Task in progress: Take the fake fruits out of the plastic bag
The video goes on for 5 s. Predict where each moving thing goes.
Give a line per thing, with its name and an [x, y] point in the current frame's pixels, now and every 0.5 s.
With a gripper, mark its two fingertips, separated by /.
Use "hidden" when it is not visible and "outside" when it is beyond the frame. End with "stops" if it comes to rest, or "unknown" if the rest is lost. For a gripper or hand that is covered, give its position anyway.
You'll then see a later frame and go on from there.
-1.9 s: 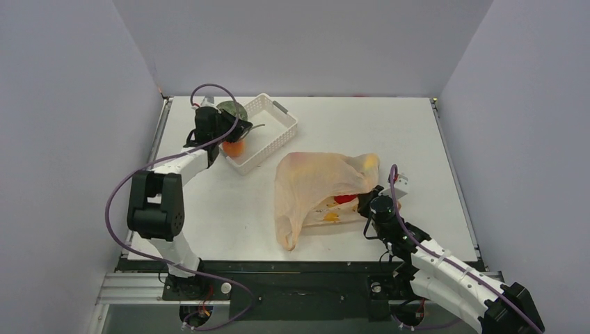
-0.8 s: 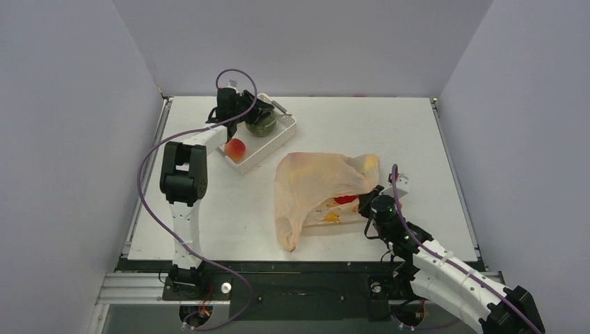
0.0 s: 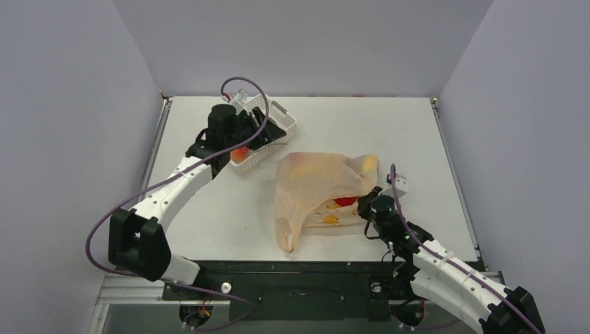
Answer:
red apple: [345, 197] [347, 200] [349, 201] [354, 199] [358, 200] [361, 201] [362, 200] [360, 200] [351, 202] [346, 198] [288, 159]
translucent orange plastic bag: [323, 194] [325, 197] [327, 198] [331, 197] [335, 196] [339, 195] stops
robot's left gripper: [276, 138]/[285, 133] [336, 205]/[344, 209] [337, 210]/[343, 213] [335, 198]/[349, 201] [338, 195]/[353, 198] [348, 194]/[364, 197] [356, 194]/[372, 197] [352, 196]/[364, 198] [342, 199]/[355, 202] [345, 191]/[356, 195] [286, 150]/[297, 150]
robot's right gripper: [359, 199]/[362, 200] [365, 204]/[366, 205] [364, 203]/[366, 204] [365, 204]/[367, 205] [369, 207]/[370, 208] stops

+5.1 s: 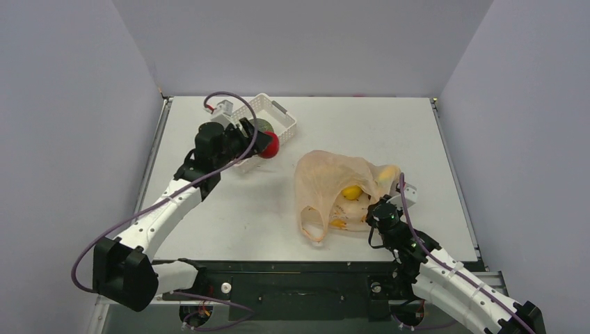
red apple: [267, 145] [217, 138] [217, 131] [217, 137] [217, 131] [227, 132] stops
robot's left gripper: [259, 141]/[271, 137] [208, 139]/[219, 128] [210, 133]/[220, 123] [209, 138]/[219, 128] [210, 129]/[223, 121] [211, 133]/[234, 124] [216, 136]/[240, 126] [295, 177]/[315, 181] [323, 200]/[341, 204] [331, 194]/[345, 198] [330, 192]/[349, 198]
robot's right gripper: [370, 207]/[372, 208] [370, 207]/[372, 207] [370, 206]/[372, 207] [370, 206]/[372, 207] [370, 205]/[371, 206] [370, 205]/[372, 206] [370, 205]/[372, 206] [359, 205]/[361, 205] [354, 209]/[356, 210] stops

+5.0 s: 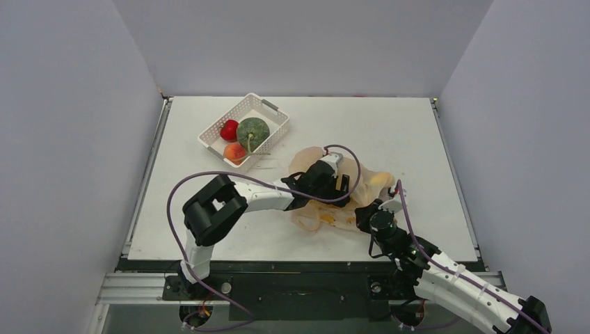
yellow mango: [342, 189] [345, 191] [345, 192] [345, 197] [345, 194] [320, 161] [260, 123] [249, 107] [260, 118] stops
robot's left gripper: [329, 193]/[348, 199] [339, 190]/[351, 194] [338, 194]/[350, 198] [337, 204]/[348, 207] [336, 209]/[345, 212] [308, 162]/[316, 165] [247, 127]/[256, 119] [248, 112]/[257, 103] [244, 116]/[260, 102] [260, 116]/[281, 110] [309, 190]/[329, 198]
robot's right gripper: [356, 210]/[358, 211] [358, 210]/[360, 211] [364, 210]/[366, 211] [380, 207]/[382, 208] [380, 208]/[381, 209] [378, 208]/[379, 209] [377, 208]/[378, 209] [376, 208]/[378, 209] [376, 208]/[378, 209] [374, 208]/[375, 209] [342, 208]/[344, 209]

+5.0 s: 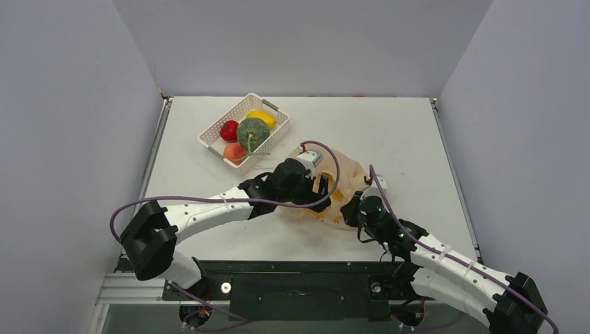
translucent orange plastic bag: [327, 188] [335, 189] [339, 190] [340, 190] [340, 192] [341, 194] [339, 194] [334, 196] [332, 199] [333, 200] [340, 202]
robot's left gripper: [310, 192]/[330, 201] [322, 200]/[342, 210] [330, 198]/[350, 207] [334, 196]/[353, 204] [341, 199]/[359, 206] [338, 211]/[355, 215] [328, 218]/[344, 222] [325, 207]/[342, 213] [329, 198]/[346, 203] [330, 200]/[343, 203] [339, 207]/[353, 212]
robot's right gripper: [342, 208]/[344, 208] [361, 204]/[373, 209] [385, 193]/[403, 205] [382, 206]/[384, 207] [379, 188]/[393, 195] [366, 189]/[388, 193] [370, 184]/[372, 184] [364, 185]/[365, 185] [362, 189]/[364, 189] [360, 188]/[362, 189] [364, 184]/[366, 184]

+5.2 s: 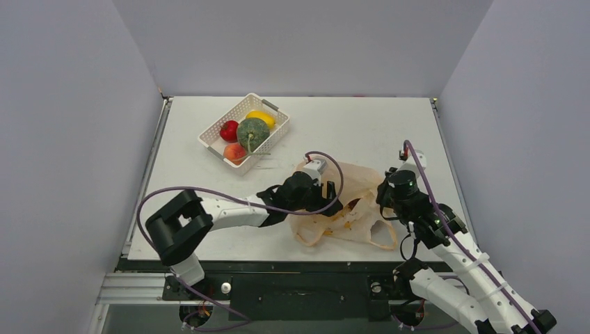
yellow banana: hidden hidden hidden [340, 189] [335, 183] [332, 180] [334, 185] [335, 186] [336, 186] [342, 190] hidden
robot's left gripper: [326, 201]/[343, 206] [305, 202]/[325, 213] [300, 222]/[317, 232] [305, 205]/[306, 206] [309, 174]/[310, 174] [317, 175]/[318, 175] [295, 169]/[296, 169] [276, 171]/[291, 171] [285, 192]/[300, 195] [321, 211]/[339, 215] [331, 199]/[349, 202]
robot's right gripper: [379, 187]/[381, 188] [383, 188]/[386, 189] [382, 188]/[384, 188] [382, 190]/[385, 191] [363, 193]/[381, 194] [333, 191]/[349, 189] [352, 209]/[361, 210] [348, 211]/[353, 211] [343, 196]/[348, 197] [367, 193]/[379, 196] [371, 196]/[387, 200]

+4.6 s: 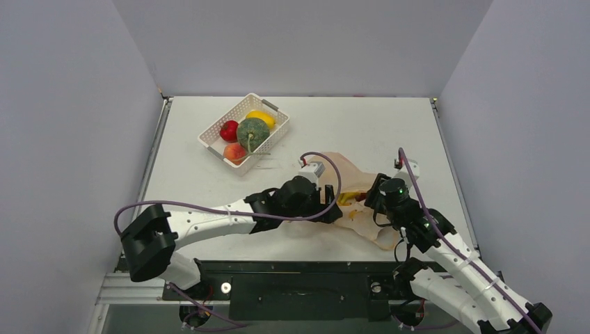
translucent orange plastic bag: [345, 198] [344, 200] [345, 199] [347, 199] [348, 198] [349, 198] [352, 197] [355, 197] [356, 197] [356, 192] [356, 190]
yellow banana: [343, 191] hidden hidden hidden hidden [343, 191] [344, 188] [350, 187] [356, 185] [356, 182] [349, 179]
robot's left gripper: [323, 209]/[341, 213] [332, 199]/[350, 203] [322, 188]/[338, 191] [316, 191]/[330, 198] [314, 207]/[329, 217] [312, 206]/[329, 216] [319, 204]/[337, 214] [321, 182]/[339, 187] [330, 179]/[348, 180] [339, 177]/[349, 177] [340, 180]/[346, 180]
robot's right gripper: [368, 193]/[381, 197] [374, 197]/[389, 201] [361, 194]/[378, 199] [328, 185]/[341, 193] [329, 190]/[345, 197] [341, 185]/[358, 196] [334, 155]/[337, 157] [335, 157]/[337, 158] [342, 156]/[344, 157] [345, 159]/[347, 160] [345, 168]/[357, 173]

